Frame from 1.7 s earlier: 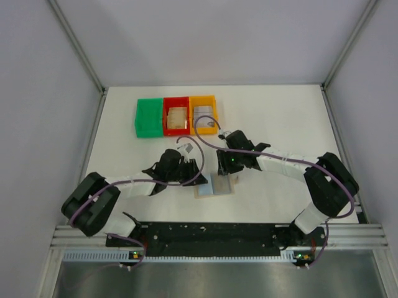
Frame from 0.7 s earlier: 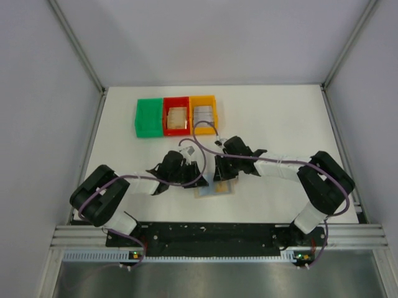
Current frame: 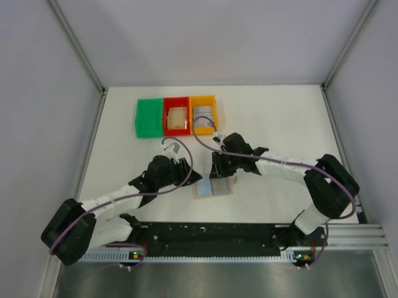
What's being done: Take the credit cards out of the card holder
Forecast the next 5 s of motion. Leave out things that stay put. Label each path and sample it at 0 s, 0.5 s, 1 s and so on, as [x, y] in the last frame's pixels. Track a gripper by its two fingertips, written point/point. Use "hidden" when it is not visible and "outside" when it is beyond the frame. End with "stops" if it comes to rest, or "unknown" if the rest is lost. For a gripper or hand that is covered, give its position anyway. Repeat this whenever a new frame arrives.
robot's left gripper: [197, 178]/[202, 177] [203, 187]/[204, 187] [204, 187]/[204, 187] [204, 187]/[204, 187] [204, 187]/[204, 187] [195, 176]/[198, 176] [203, 189]/[212, 194] [205, 184]/[218, 192] [200, 185]/[211, 190] [200, 185]/[210, 188] [200, 185]/[209, 186]
robot's right gripper: [210, 177]/[214, 176] [215, 174]/[223, 171] [216, 177]/[224, 175] [216, 178]/[221, 176] [209, 178]/[213, 177] [203, 180]/[207, 179] [201, 178]/[205, 178] [200, 178]/[205, 178] [199, 169]/[204, 169] [215, 168]/[223, 169] [213, 173]/[221, 175]

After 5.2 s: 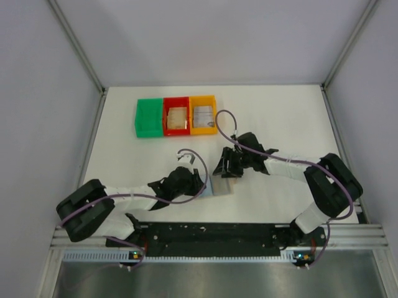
robot's left gripper: [202, 186]/[206, 186] [203, 187]/[205, 187] [203, 187]/[205, 187] [204, 187]/[205, 187] [204, 187]/[208, 187] [199, 186]/[212, 186] [200, 189]/[210, 189] [205, 189]/[207, 189] [202, 189]/[203, 189] [191, 188]/[200, 186] [205, 182]/[211, 181]
robot's right gripper: [214, 174]/[221, 176] [215, 174]/[223, 176] [217, 176]/[225, 178] [218, 178]/[223, 179] [216, 179]/[220, 179] [209, 180]/[213, 181] [207, 180]/[211, 181] [207, 180]/[210, 181] [207, 176]/[211, 177] [208, 180]/[209, 180] [209, 180]/[210, 180]

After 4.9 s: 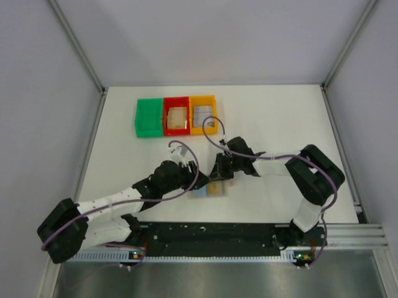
robot's left gripper: [204, 180]/[211, 179] [202, 185]/[208, 183] [205, 186]/[210, 184] [206, 186]/[211, 184] [206, 186]/[211, 184] [207, 187]/[212, 184] [209, 188]/[210, 187] [208, 186]/[208, 186] [208, 185]/[208, 185] stops
robot's right gripper: [208, 180]/[209, 180] [213, 173]/[215, 174] [218, 177]/[221, 178] [218, 178]/[221, 178] [219, 179]/[221, 180] [218, 179]/[219, 180] [217, 179]/[218, 179] stops

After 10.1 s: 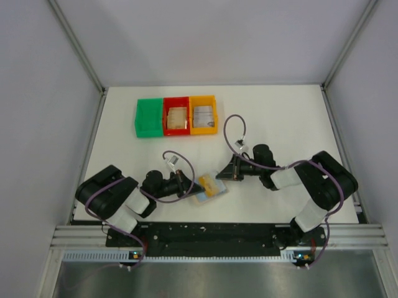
gold credit card: [208, 185] [208, 184] [208, 183] [208, 166] [209, 163] [210, 162] [213, 168] [213, 172] [209, 172] [188, 140] [175, 117]
robot's left gripper: [205, 189]/[205, 189] [204, 188]/[204, 188] [205, 187]/[205, 187] [206, 170]/[206, 170] [205, 167]/[205, 167] [195, 157]/[201, 162] [198, 150]/[203, 163] [206, 160]/[207, 170] [209, 166]/[209, 166] [183, 136]/[183, 136] [168, 109]/[168, 109]
robot's right gripper: [216, 176]/[216, 176] [222, 179]/[223, 179] [219, 165]/[228, 165] [216, 169]/[221, 170] [216, 165]/[216, 165] [217, 166]/[217, 166] [223, 170]/[223, 170] [221, 173]/[221, 173] [220, 174]/[220, 174] [226, 165]/[236, 155] [229, 163]/[242, 155]

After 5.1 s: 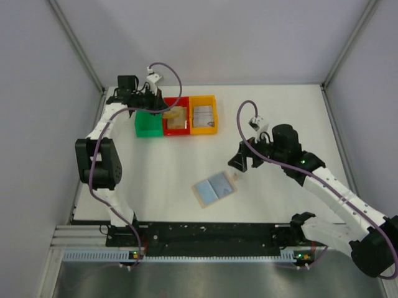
robot's left gripper: [169, 109]/[169, 109] [174, 111]/[174, 111] [176, 119]/[176, 119] [172, 117]/[178, 120] [158, 110]/[174, 115] [160, 129]/[177, 127] [163, 172]/[177, 169] [165, 177]/[179, 174] [168, 179]/[181, 177] [191, 184]/[196, 183] [200, 188]/[200, 188]
robot's right gripper: [229, 162]/[242, 154] [229, 161]/[243, 153] [229, 161]/[242, 153] [229, 161]/[242, 153] [229, 161]/[242, 153] [222, 170]/[236, 161] [220, 187]/[230, 181] [219, 188]/[225, 186] [214, 187]/[214, 187] [214, 173]/[223, 171] [216, 179]/[224, 178]

